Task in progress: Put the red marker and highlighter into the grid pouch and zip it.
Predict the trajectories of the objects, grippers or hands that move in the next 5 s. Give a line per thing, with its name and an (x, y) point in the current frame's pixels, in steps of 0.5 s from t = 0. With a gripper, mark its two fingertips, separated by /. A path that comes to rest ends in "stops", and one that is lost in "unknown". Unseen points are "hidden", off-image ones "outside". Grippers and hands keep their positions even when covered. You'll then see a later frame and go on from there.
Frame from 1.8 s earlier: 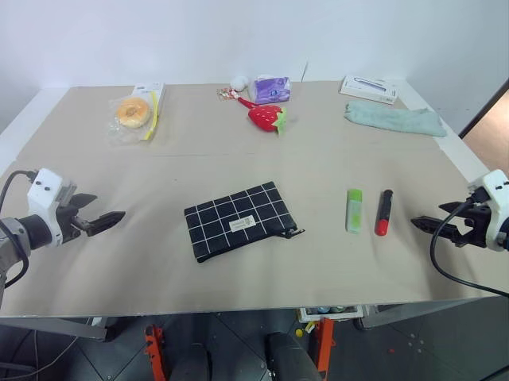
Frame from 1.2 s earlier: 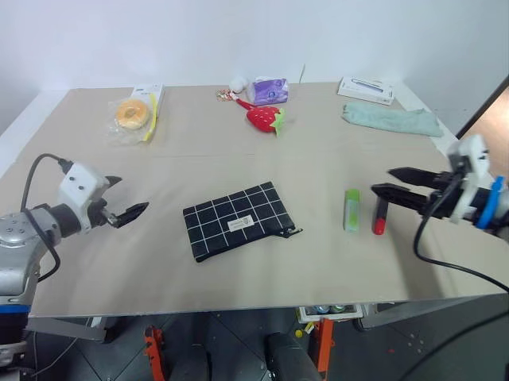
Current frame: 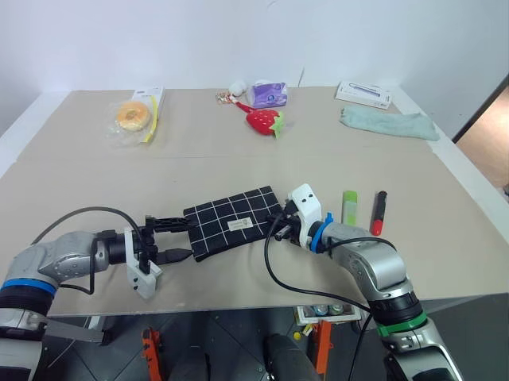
black grid pouch: (239, 223) (239, 223) (241, 222) (242, 224) (242, 218) (243, 214) (244, 210) (245, 209) (244, 207) (239, 207) (243, 204)
left gripper: (198, 223)/(193, 252) (208, 222)/(205, 250) (218, 217)/(213, 246) (226, 235)/(225, 244) (227, 233)/(225, 238) (230, 230)/(228, 235) (233, 226)/(231, 231) (235, 225)/(234, 230) (235, 223)/(234, 227) (242, 217)/(241, 222) (239, 210)/(238, 215)
right gripper: (265, 230)/(269, 217) (265, 230)/(269, 217) (266, 230)/(270, 217) (266, 230)/(270, 217) (266, 230)/(270, 218) (273, 226)/(279, 215) (278, 223)/(288, 216) (288, 222)/(294, 216) (290, 220)/(293, 215) (262, 226)/(265, 221) (280, 227)/(283, 222)

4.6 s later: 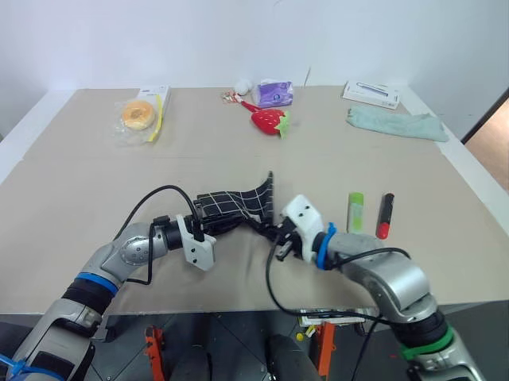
black grid pouch: (238, 207) (243, 204) (241, 202) (243, 196) (243, 195) (242, 195) (244, 191) (237, 210) (247, 210) (246, 208) (248, 205)
left gripper: (243, 216)/(243, 221) (239, 210)/(239, 214) (241, 200)/(241, 204) (242, 186)/(242, 190) (241, 185)/(241, 190) (241, 186)/(241, 191) (242, 193)/(241, 197) (240, 226)/(239, 231) (244, 221)/(243, 225) (242, 213)/(242, 218) (243, 213)/(242, 217)
right gripper: (255, 228)/(258, 223) (275, 229)/(278, 224) (259, 234)/(261, 229) (259, 232)/(261, 227) (262, 229)/(264, 225) (254, 228)/(257, 223) (268, 216)/(270, 211) (253, 240)/(255, 236) (275, 237)/(278, 233) (268, 241)/(275, 229) (264, 243)/(278, 223)

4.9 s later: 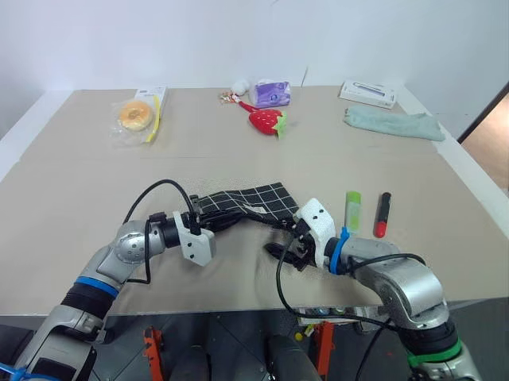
black grid pouch: (247, 206) (249, 205) (248, 205) (244, 207) (243, 209) (241, 209) (245, 198) (243, 192) (246, 189) (249, 192) (250, 203)
left gripper: (243, 212)/(243, 217) (242, 216)/(241, 221) (242, 215)/(241, 220) (243, 210)/(242, 215) (242, 205)/(241, 210) (240, 198)/(240, 202) (243, 183)/(243, 188) (247, 181)/(247, 186) (247, 195)/(247, 199) (249, 204)/(249, 208) (251, 205)/(251, 210)
right gripper: (263, 247)/(277, 224) (268, 226)/(281, 218) (274, 227)/(277, 222) (262, 233)/(265, 228) (256, 235)/(259, 230) (245, 234)/(247, 229) (259, 233)/(262, 229) (251, 216)/(253, 211) (260, 209)/(263, 204) (256, 208)/(259, 203) (254, 218)/(256, 213)

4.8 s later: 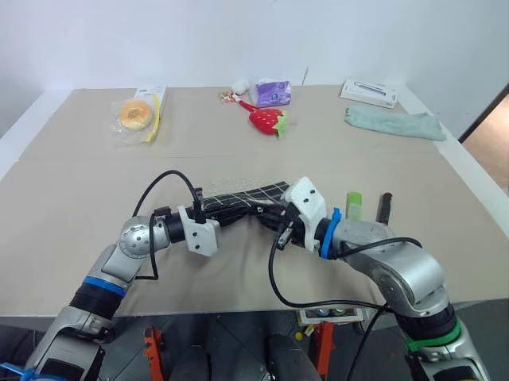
black grid pouch: (249, 200) (251, 206) (258, 194) (266, 181) (272, 171) (276, 172) (279, 171) (284, 171) (285, 178) (287, 184) (290, 190)
red and black marker: (384, 214) (384, 214) (384, 214) (384, 214) (385, 214) (351, 193) (332, 181) (329, 182) (325, 182) (312, 186) (296, 190)
left gripper: (251, 206)/(251, 211) (251, 204)/(251, 209) (249, 190)/(250, 195) (247, 177)/(248, 182) (246, 166)/(247, 171) (252, 166)/(253, 171) (256, 166)/(257, 171) (261, 172)/(261, 176) (262, 174)/(263, 179) (268, 177)/(269, 182) (275, 181)/(276, 186)
right gripper: (255, 214)/(258, 210) (252, 223)/(254, 218) (294, 223)/(304, 220) (335, 224)/(353, 222) (375, 225)/(387, 225) (352, 203)/(359, 195) (341, 189)/(344, 177) (339, 190)/(343, 178) (336, 191)/(339, 178) (314, 192)/(317, 181) (288, 194)/(289, 184)

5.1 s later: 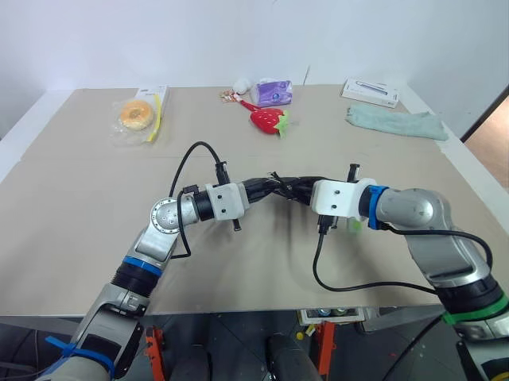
red and black marker: (293, 190) (291, 197) (288, 199) (283, 195) (281, 193) (282, 193) (283, 194) (283, 194) hidden hidden hidden
green highlighter: (354, 212) (354, 212) (354, 212) (355, 213) (356, 210) (344, 182) (322, 177) (308, 184) (300, 194) hidden hidden
right gripper: (284, 193)/(285, 183) (301, 206)/(308, 175) (330, 204)/(349, 167) (344, 204)/(376, 192) (346, 222)/(372, 218) (347, 196)/(361, 182) (332, 186)/(336, 167) (316, 191)/(319, 168) (297, 202)/(302, 164) (269, 200)/(277, 157) (263, 187)/(267, 167)

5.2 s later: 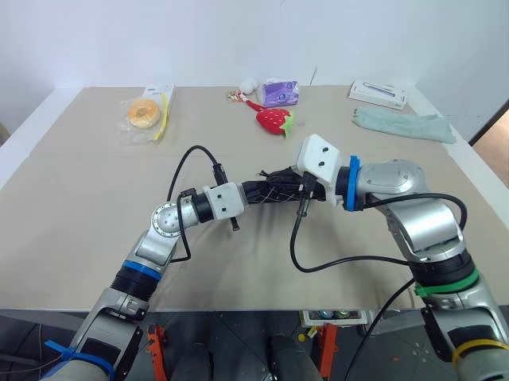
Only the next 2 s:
black grid pouch: (289, 188) (291, 186) (294, 186) (289, 197) (282, 213)
left gripper: (275, 183)/(276, 187) (275, 183)/(276, 187) (276, 184)/(276, 188) (272, 182)/(278, 201) (268, 179)/(280, 219)
right gripper: (266, 179)/(268, 175) (329, 164)/(331, 159) (355, 162)/(368, 148) (369, 165)/(398, 139) (371, 170)/(399, 145)

